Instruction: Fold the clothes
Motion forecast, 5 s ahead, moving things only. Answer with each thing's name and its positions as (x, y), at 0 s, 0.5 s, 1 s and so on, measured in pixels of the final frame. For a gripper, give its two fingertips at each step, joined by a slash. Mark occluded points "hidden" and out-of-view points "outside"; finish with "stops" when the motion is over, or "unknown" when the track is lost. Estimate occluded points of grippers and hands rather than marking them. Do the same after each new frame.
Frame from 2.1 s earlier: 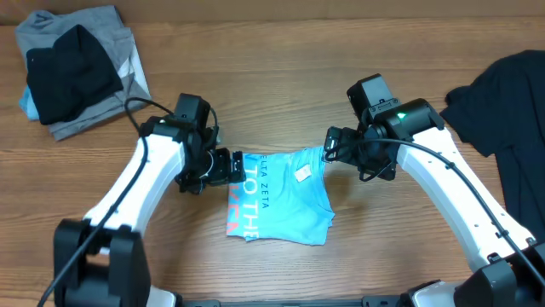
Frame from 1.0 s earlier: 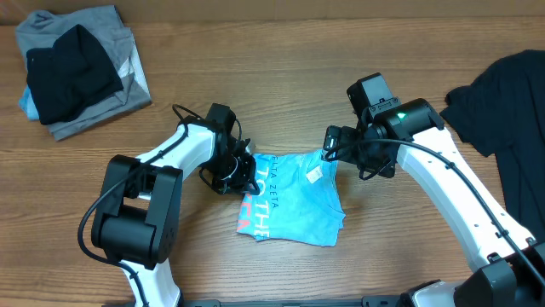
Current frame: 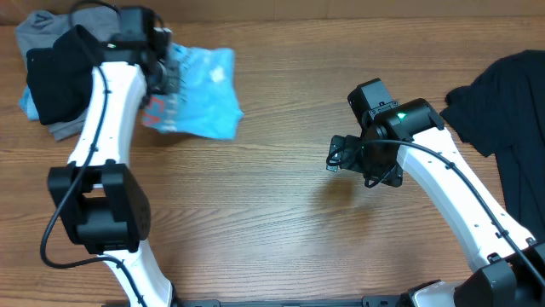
light blue printed t-shirt: (194, 92) (109, 48) (78, 50) (61, 76) stops
robot's left gripper: (159, 81)/(160, 81) (98, 41)/(100, 41) (32, 52)/(33, 51) (11, 78)/(52, 56) (49, 63)/(51, 62) (69, 83)/(71, 81) (67, 72)/(94, 56) (61, 50)/(105, 29) (120, 141)/(170, 136) (150, 198)/(193, 199) (154, 202)/(195, 199)
robot's right gripper: (333, 168)/(376, 178) (336, 175)/(380, 185) (338, 179)/(382, 189) (339, 181)/(383, 191) (338, 179)/(382, 190) (338, 179)/(382, 190) (338, 178)/(382, 189) (342, 173)/(386, 185) (383, 185)/(425, 204) (398, 188)/(433, 205) (405, 183)/(440, 202)

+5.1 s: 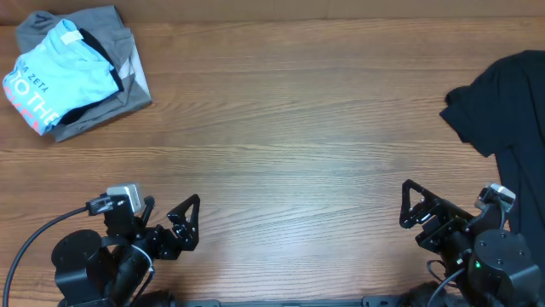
robot's left gripper: (153, 202)/(194, 199) (153, 202)/(194, 199) (153, 202)/(194, 199) (153, 202)/(194, 199) (153, 202)/(194, 199) (154, 205)/(195, 202) (154, 205)/(195, 202) (163, 198)/(201, 197) (154, 185)/(191, 180) (146, 185)/(187, 180) (141, 183)/(187, 182)
robot's right gripper: (405, 183)/(440, 202) (406, 184)/(441, 204) (403, 163)/(437, 177) (395, 167)/(436, 168) (391, 173)/(434, 172) stops

